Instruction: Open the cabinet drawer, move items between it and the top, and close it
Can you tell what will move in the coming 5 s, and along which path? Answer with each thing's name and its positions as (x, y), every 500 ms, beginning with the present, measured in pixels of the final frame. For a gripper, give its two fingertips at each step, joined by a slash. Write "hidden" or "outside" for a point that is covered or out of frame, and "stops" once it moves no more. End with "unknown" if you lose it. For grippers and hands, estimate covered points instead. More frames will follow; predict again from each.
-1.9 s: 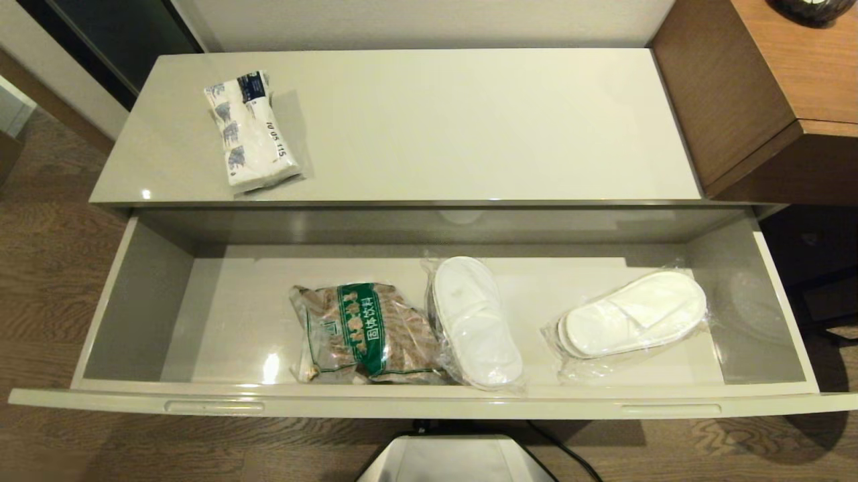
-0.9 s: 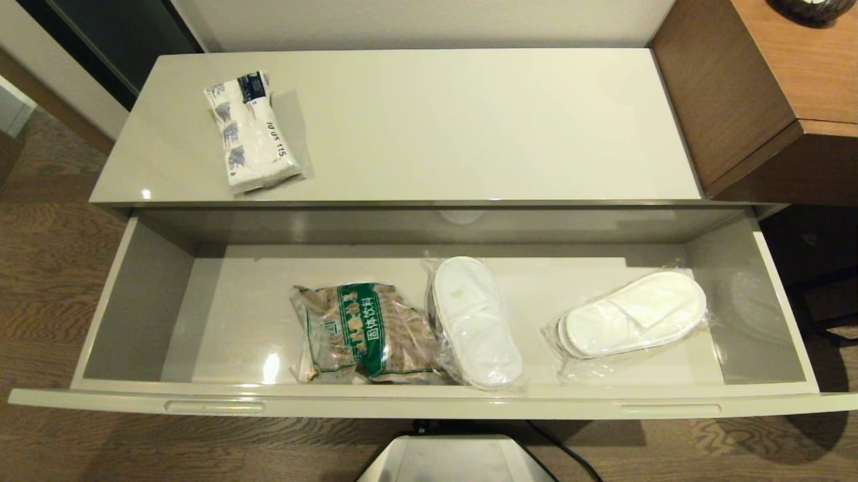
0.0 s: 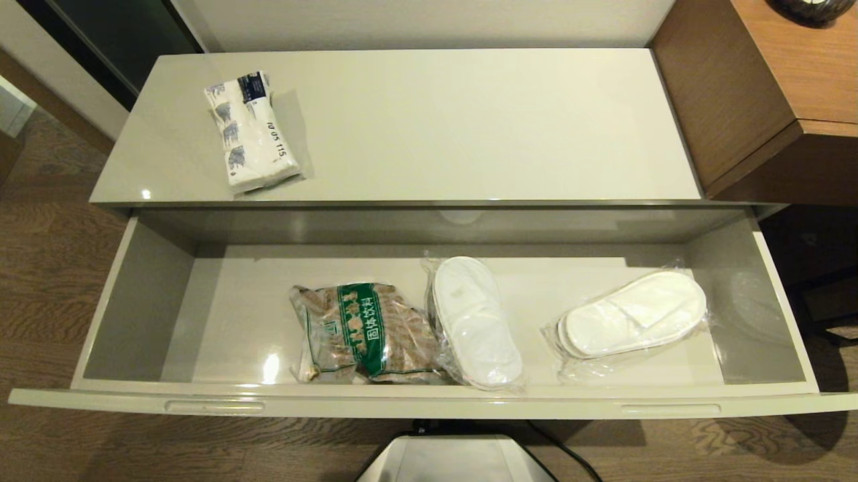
wrapped white slippers: (476, 323) (476, 323) (476, 323) (476, 323) (476, 323) (476, 323) (471, 323) (467, 323) (462, 323) stops
robot's right gripper: outside outside (731, 187)/(733, 188) (552, 291)/(554, 291) (484, 289)/(515, 289) (442, 299)/(489, 296) (426, 319)/(478, 314) (428, 326)/(479, 321) (458, 310)/(467, 309) (473, 296)/(474, 296) (519, 243)/(521, 244)

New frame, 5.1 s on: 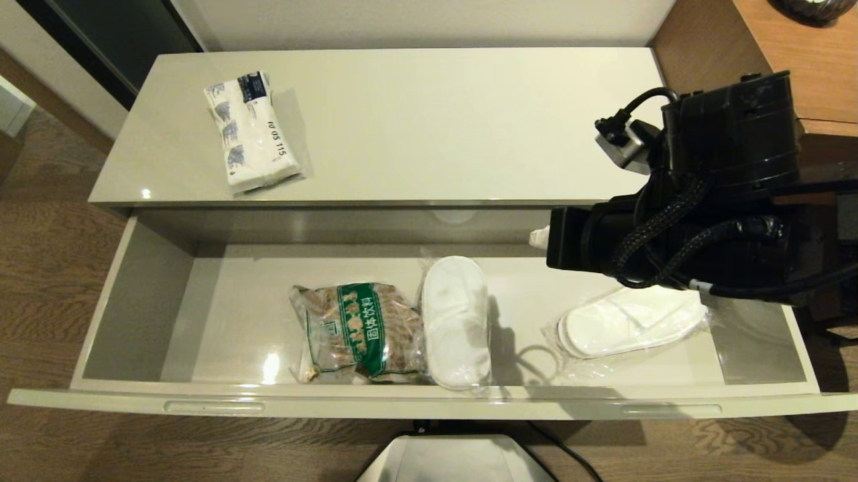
wrapped white slippers: (456, 323) (456, 323) (456, 323) (459, 326) (459, 328) (456, 331) (449, 334) (455, 330) (490, 287) (543, 254) (584, 197)
robot's right gripper: (525, 243)/(526, 243) (476, 293)/(502, 294) (442, 317)/(485, 317) (443, 345)/(491, 343) (441, 349)/(491, 346) (445, 357)/(482, 354) (450, 359)/(459, 358) (460, 334)/(461, 334) (497, 268)/(499, 268) (537, 226)/(538, 226) (592, 167)/(594, 168)

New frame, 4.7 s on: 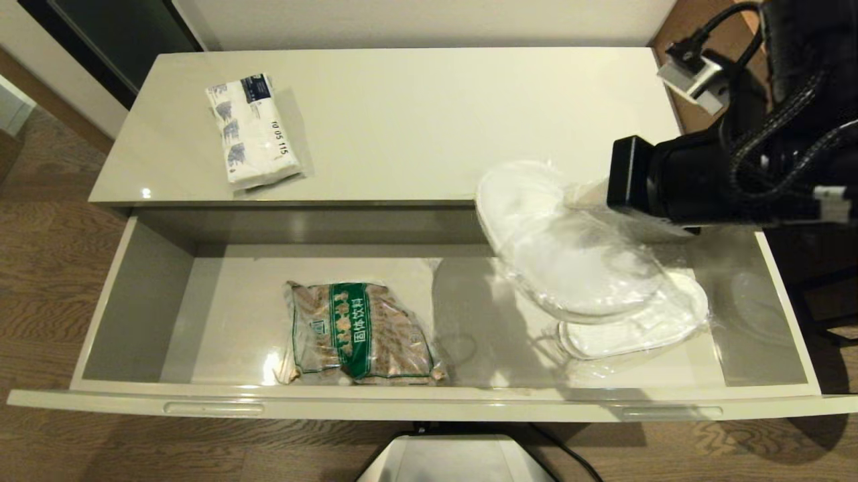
wrapped white slippers: (570, 242) (596, 157) (606, 121) (608, 111) stops
robot's right gripper: (559, 203)/(561, 204) (610, 124)/(612, 125) (609, 101)/(611, 101) (611, 109)/(645, 117) (644, 49)/(705, 65) (718, 97)/(746, 104) (789, 173)/(791, 174) (769, 281)/(771, 282) outside outside outside

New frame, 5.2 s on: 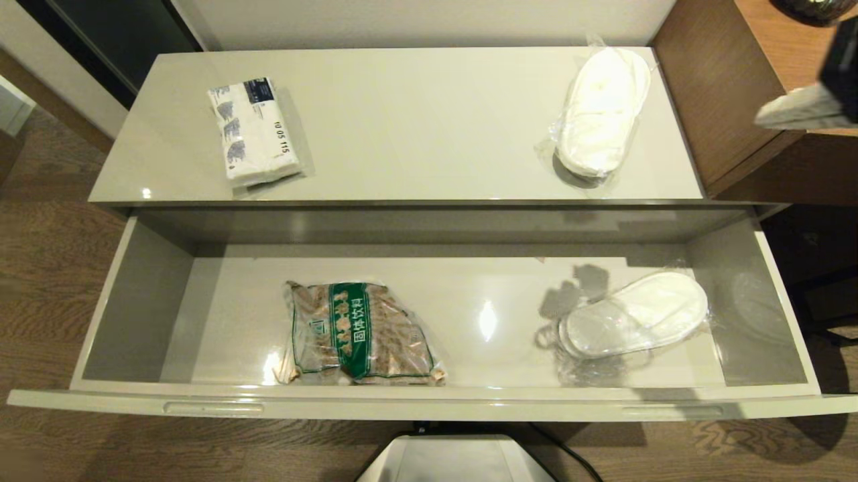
wrapped white slippers: (602, 112) (602, 111) (593, 106) (585, 104) (579, 102) (571, 102) (570, 107) (590, 122) (633, 186) (686, 271) (691, 297)
robot's right gripper: (753, 118)/(754, 119) (619, 121)/(649, 139) (590, 125)/(633, 149) (585, 98)/(641, 123) (570, 89)/(626, 115) (523, 131)/(573, 152) (535, 149)/(569, 161) (575, 145)/(589, 150) (629, 218)/(639, 220) (717, 308)/(727, 310) (707, 324)/(717, 326)

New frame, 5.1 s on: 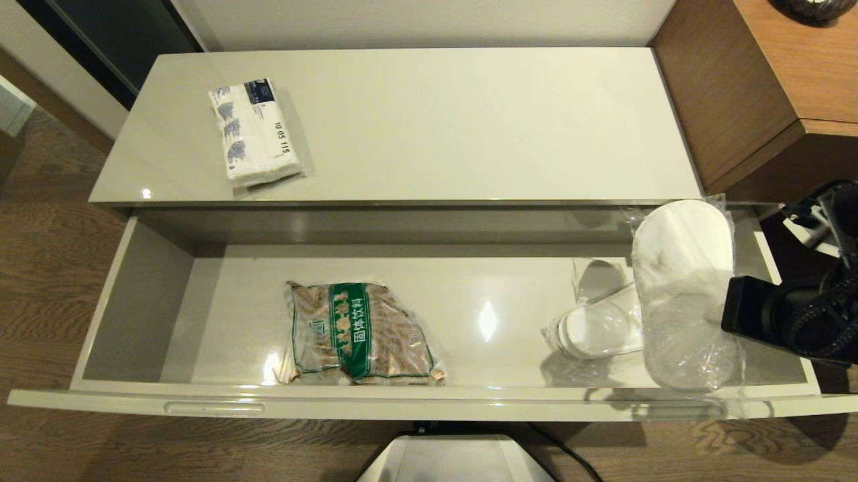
wrapped white slippers: (686, 296) (647, 286) (623, 298) (599, 311) stops
robot's right gripper: (702, 317)/(711, 320) (657, 297)/(665, 299) (628, 299)/(634, 300) (610, 281)/(653, 290) (610, 266)/(672, 275) (828, 296)/(845, 299) outside outside outside outside outside

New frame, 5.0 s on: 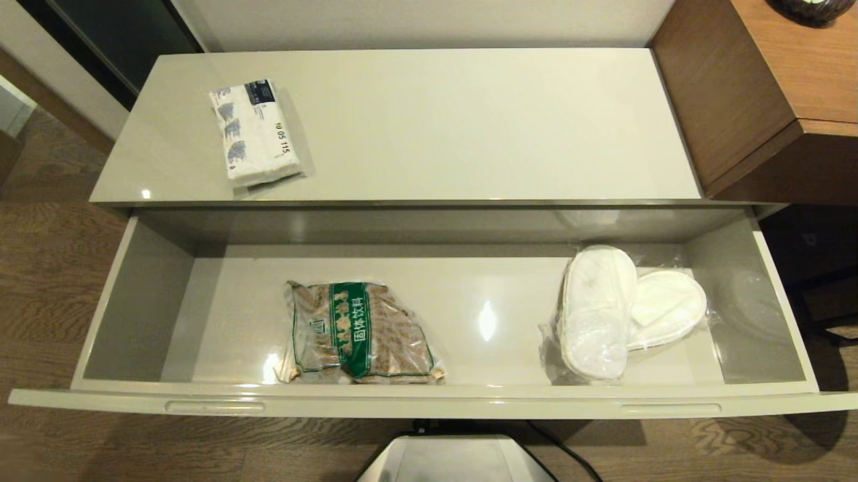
robot's left gripper: outside outside outside (24, 323)/(28, 322) (222, 205)/(224, 203) (230, 145)/(232, 143) (218, 168)/(222, 166) (211, 170)/(251, 150) (212, 182)/(262, 154) (213, 161)/(264, 130) (228, 172)/(266, 150)

